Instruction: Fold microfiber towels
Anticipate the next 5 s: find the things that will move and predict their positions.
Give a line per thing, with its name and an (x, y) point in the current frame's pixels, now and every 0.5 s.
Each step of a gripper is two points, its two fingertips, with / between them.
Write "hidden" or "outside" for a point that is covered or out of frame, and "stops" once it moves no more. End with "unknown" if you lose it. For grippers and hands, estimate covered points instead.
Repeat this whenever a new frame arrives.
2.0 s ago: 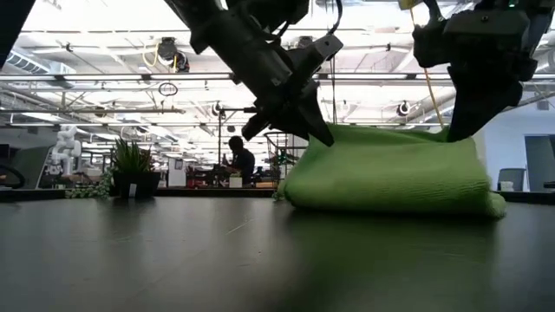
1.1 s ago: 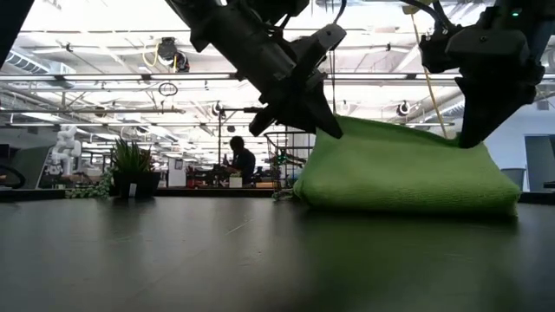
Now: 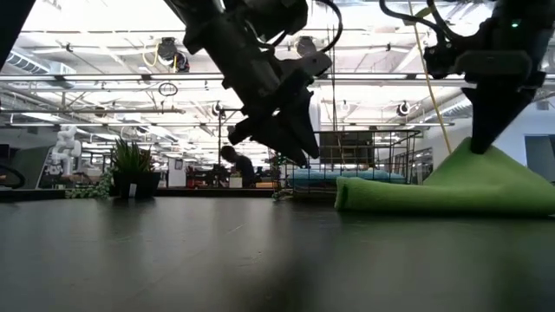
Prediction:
green microfiber towel: (456, 187) (438, 177) (422, 180) (420, 189) (419, 191) (418, 193) (417, 195) (417, 195) (417, 195) (412, 197) (405, 200)
left gripper: (304, 166)/(317, 158) (360, 116)/(369, 106) (364, 133)/(371, 127) (363, 136)/(371, 129) (373, 137)/(379, 131) (382, 137)/(388, 132) (387, 150)/(392, 145) (374, 211)/(380, 206) (371, 145)/(377, 140) (362, 182)/(370, 178) (345, 206)/(353, 203)
right gripper: (472, 152)/(480, 153) (444, 135)/(451, 136) (423, 141)/(430, 142) (423, 157)/(430, 159) (416, 128)/(423, 130) (409, 98)/(416, 101) (403, 71)/(409, 74) (400, 51)/(404, 54) (400, 51)/(404, 54) (404, 44)/(408, 47) (420, 45)/(426, 48)

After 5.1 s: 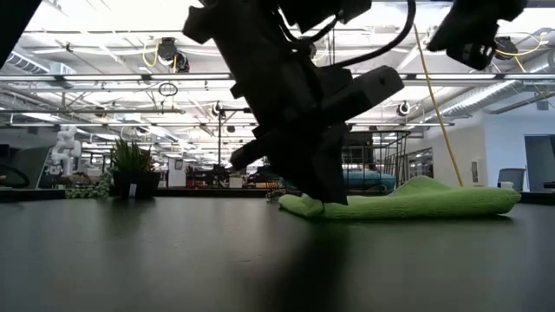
green microfiber towel: (402, 201) (393, 201) (393, 201) (393, 201) (393, 201) (393, 201) (389, 201) (386, 201) (381, 201) stops
left gripper: (339, 206)/(347, 205) (321, 148)/(328, 145) (274, 143)/(288, 138) (265, 159)/(279, 150) (260, 183)/(275, 175) (277, 205)/(294, 192) (261, 176)/(277, 164) (242, 145)/(256, 137) (232, 145)/(247, 138) (240, 165)/(255, 156) (260, 179)/(274, 171)
right gripper: (427, 48)/(433, 51) (460, 107)/(468, 110) (462, 167)/(472, 172) (451, 175)/(466, 184) (441, 182)/(461, 194) (448, 183)/(463, 195) (451, 182)/(463, 194) (436, 183)/(451, 195) (418, 180)/(435, 192) (413, 176)/(431, 190) (418, 176)/(434, 190)

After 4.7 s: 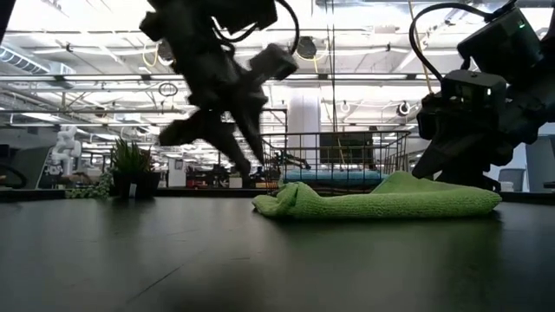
green microfiber towel: (378, 200) (382, 200) (382, 200) (382, 200) (382, 200) (388, 200) (388, 199) (380, 191) (348, 123) (334, 83) (330, 97)
left gripper: (247, 174)/(263, 164) (268, 183)/(281, 176) (287, 170)/(304, 163) (284, 173)/(315, 146) (247, 192)/(278, 178) (268, 205)/(297, 183) (279, 196)/(311, 194) (307, 173)/(322, 170) (325, 80)/(335, 77) (321, 54)/(329, 51) (314, 78)/(320, 75)
right gripper: (414, 175)/(431, 190) (421, 177)/(436, 191) (423, 177)/(437, 191) (423, 176)/(437, 191) (422, 175)/(437, 191) (423, 174)/(437, 191) (426, 181)/(434, 190) (401, 164)/(407, 172) (364, 110)/(370, 115) (348, 60)/(353, 64) (348, 75)/(353, 78)

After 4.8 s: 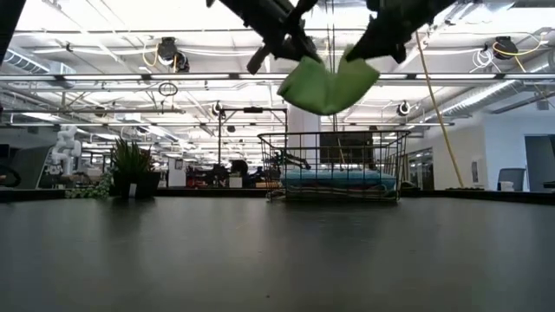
green microfiber towel: (329, 84) (333, 117) (337, 149) (333, 159) (330, 165) (332, 171) stops
left gripper: (315, 64)/(321, 62) (312, 98)/(318, 95) (310, 132)/(316, 128) (301, 146)/(308, 142) (294, 144)/(310, 140) (304, 134)/(317, 126) (195, 79)/(207, 74) (108, 35)/(119, 32) outside outside outside
right gripper: (345, 58)/(349, 62) (353, 100)/(358, 104) (361, 142)/(366, 146) (361, 155)/(366, 159) (353, 150)/(362, 158) (363, 113)/(373, 120) (352, 80)/(357, 89) (343, 55)/(343, 65) stops

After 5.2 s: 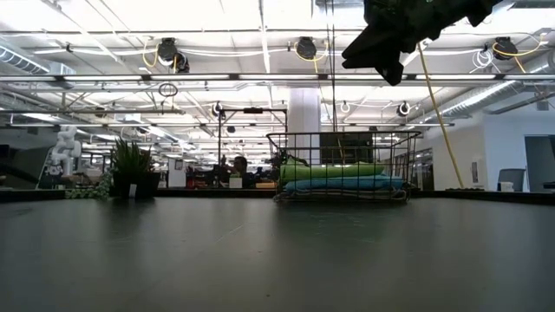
teal microfiber towel: hidden (42, 194) (232, 186) (308, 153) (311, 126) (303, 101) (296, 76) (307, 74) (295, 75) stops
left gripper: outside outside (242, 172)/(249, 166) (279, 104)/(287, 98) outside outside outside outside outside outside outside
right gripper: (343, 55)/(343, 66) (342, 56)/(343, 67) (352, 40)/(350, 52) (355, 39)/(353, 51) (355, 34)/(354, 46) (356, 28)/(354, 39) (357, 22)/(355, 32) (363, 114)/(369, 119) (353, 126)/(359, 130) (337, 112)/(343, 120) (322, 99)/(326, 111)

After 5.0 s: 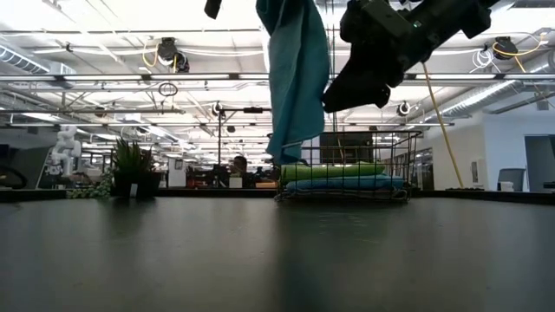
teal microfiber towel: (297, 72) (300, 72) (302, 76) (304, 86) (306, 95) (322, 80) (359, 83) (384, 131) (387, 130) (383, 130) (382, 130)
left gripper: outside outside outside outside outside (232, 29)/(236, 24) (228, 21)/(233, 13) (266, 39)/(272, 29) (329, 67)/(338, 54) (344, 73)/(355, 58) (328, 67)/(338, 57)
right gripper: (322, 99)/(326, 111) (322, 83)/(329, 99) (328, 63)/(336, 80) (342, 39)/(349, 51) (355, 15)/(362, 22) (376, 0)/(382, 3) (383, 0)/(390, 0) (362, 0)/(369, 0) (351, 0)/(358, 0) (347, 0)/(353, 0) (346, 0)/(353, 0)

